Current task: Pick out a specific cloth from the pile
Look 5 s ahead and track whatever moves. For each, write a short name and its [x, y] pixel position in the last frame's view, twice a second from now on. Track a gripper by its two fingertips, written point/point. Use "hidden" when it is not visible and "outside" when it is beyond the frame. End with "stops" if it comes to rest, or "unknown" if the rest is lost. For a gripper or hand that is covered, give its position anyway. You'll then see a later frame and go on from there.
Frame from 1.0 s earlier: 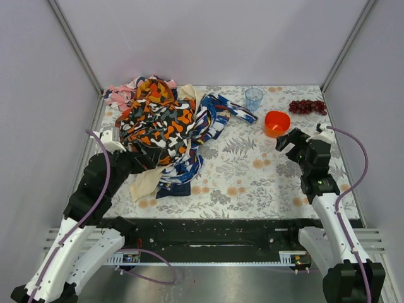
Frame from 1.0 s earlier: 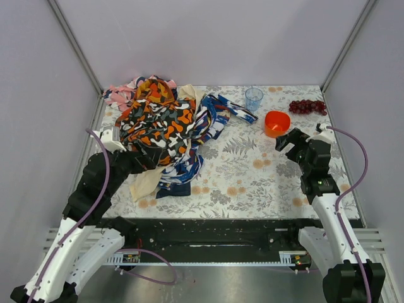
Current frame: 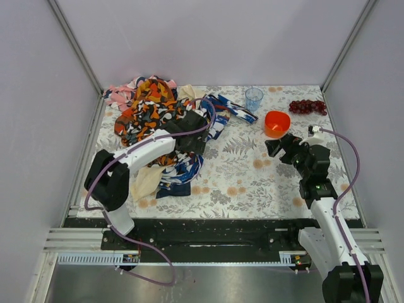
dark blue denim jeans: [174, 163] [174, 163] [174, 163] [175, 161] [184, 153] [184, 153] [184, 153] [184, 153] [184, 153] [189, 146] [209, 139]
orange and black camouflage cloth: [155, 127] [153, 125] [153, 124] [150, 122] [125, 129] [124, 131] [124, 131] stops
blue, white and red patterned cloth: [201, 136] [201, 136] [201, 135] [198, 133] [172, 117] [170, 118] [169, 117] [169, 117] [169, 117] [164, 117] [163, 121]
cream cloth: [165, 144] [165, 144] [165, 144] [166, 142] [172, 132] [170, 133] [169, 134] [169, 134] [169, 134] [165, 133] [171, 133]
left gripper: [197, 139]/[196, 154] [204, 142]/[201, 156] [212, 134]/[207, 147] [207, 122]/[203, 134] [149, 108]/[142, 115] [145, 112]/[137, 120] [140, 116]/[132, 123] [140, 117]/[131, 124] stops
right gripper: [268, 150]/[282, 161] [266, 150]/[282, 161] [267, 151]/[282, 162] [262, 152]/[277, 162] [212, 157]/[223, 165] [176, 140]/[181, 155] [172, 128]/[175, 140] [172, 126]/[175, 134] [173, 131]/[176, 137] [201, 113]/[205, 119] [250, 98]/[254, 105]

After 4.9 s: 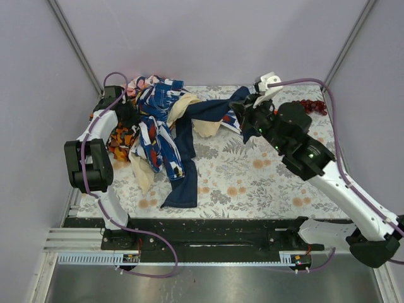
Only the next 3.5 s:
dark blue denim jeans: [198, 141] [253, 129] [265, 145] [261, 163] [241, 179] [232, 187] stops
orange and black camouflage cloth: [122, 131] [117, 131] [113, 131] [109, 130] [107, 129] stops
blue, white and red patterned cloth: [163, 121] [162, 122] [168, 122] [173, 123] stops
cream cloth: [169, 134] [180, 129] [182, 132] stops
left gripper: [140, 119]/[131, 126] [140, 121]/[131, 128] [144, 117]/[136, 125] [156, 113]/[148, 123] [159, 125]/[157, 140] [155, 130]/[159, 150] [148, 129]/[158, 151] [148, 134]/[160, 153]
right gripper: [232, 106]/[237, 113] [321, 67]/[326, 75] [318, 48]/[322, 56] [287, 57]/[291, 66] [251, 124]/[252, 139] [237, 154]/[237, 175] [234, 155]/[224, 172] [210, 160]/[207, 181]

